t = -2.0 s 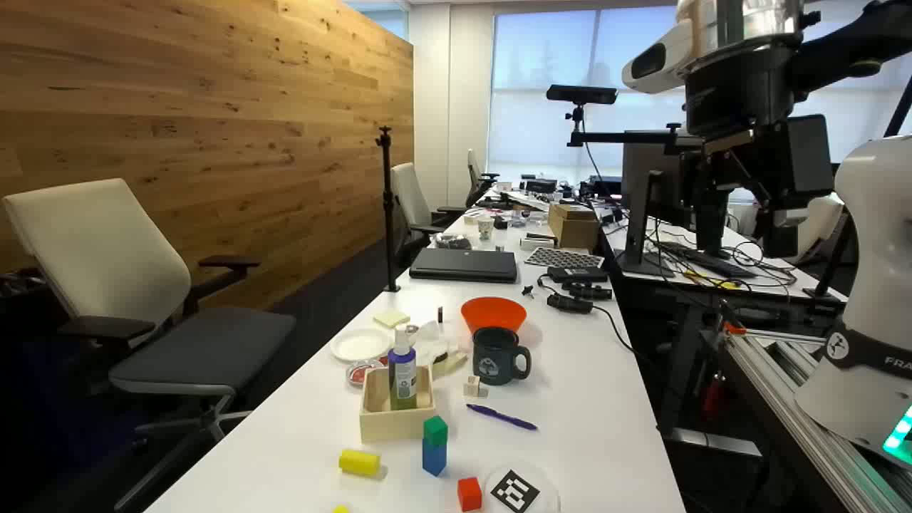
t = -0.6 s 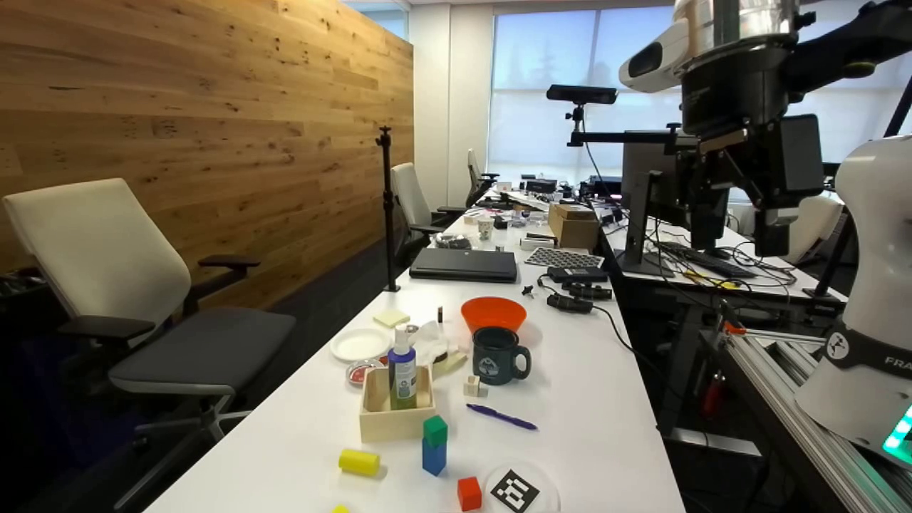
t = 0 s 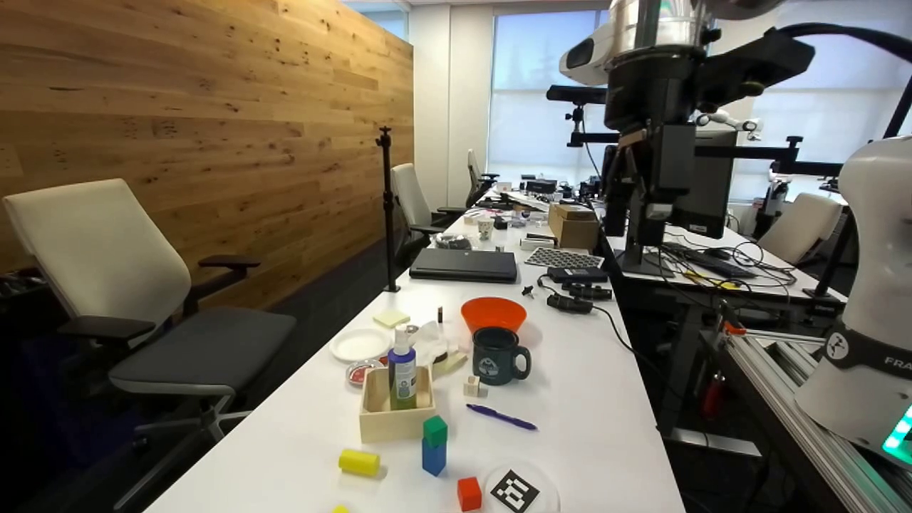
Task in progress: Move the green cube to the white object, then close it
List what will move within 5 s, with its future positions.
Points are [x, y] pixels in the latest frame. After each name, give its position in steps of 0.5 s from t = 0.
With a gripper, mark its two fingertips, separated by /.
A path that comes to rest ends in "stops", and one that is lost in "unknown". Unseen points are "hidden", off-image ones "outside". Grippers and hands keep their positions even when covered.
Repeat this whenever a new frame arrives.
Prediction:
gripper: [612, 236]/[643, 245] [527, 238]/[534, 252] [513, 240]/[515, 254] [457, 263]/[444, 278] [435, 298]/[418, 317] [422, 304]/[401, 323] [441, 332]/[421, 354] [448, 371]/[431, 400] [440, 400]/[422, 432] [437, 392]/[418, 422] [445, 402]/[427, 435]

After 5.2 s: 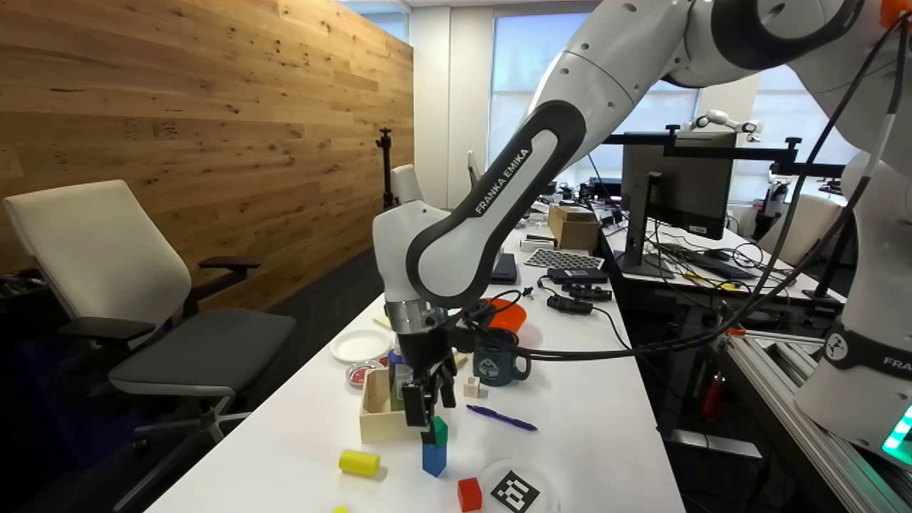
green cube: [435, 430] [435, 430] [435, 430] [434, 431] [424, 436] [438, 423] [478, 438] [491, 452] [468, 476] [445, 500] [445, 507]
gripper: [450, 407]/[432, 440] [450, 413]/[432, 447] [444, 423]/[432, 446] [442, 426]/[433, 443] [427, 430]/[419, 449] [445, 409]/[441, 428] [489, 433]/[492, 447] [491, 447]/[496, 458] [440, 485]/[441, 501] [442, 498]/outside [454, 496]/outside

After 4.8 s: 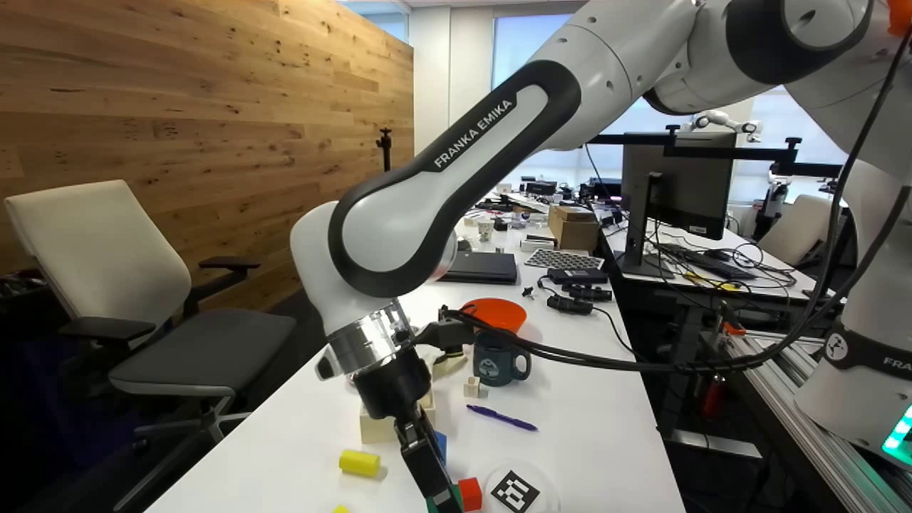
gripper: [450, 495]/outside outside outside outside outside outside outside outside outside outside outside

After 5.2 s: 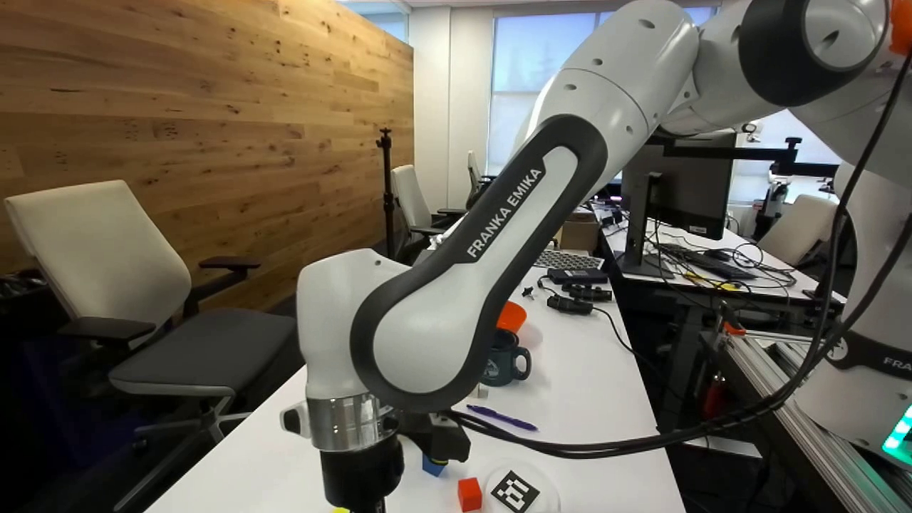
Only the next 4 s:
gripper: outside outside outside [334, 489]/[329, 510] [345, 455]/outside [339, 421]/[315, 493] [346, 417]/[321, 484] [348, 402]/[324, 440] [406, 306]/[384, 323]

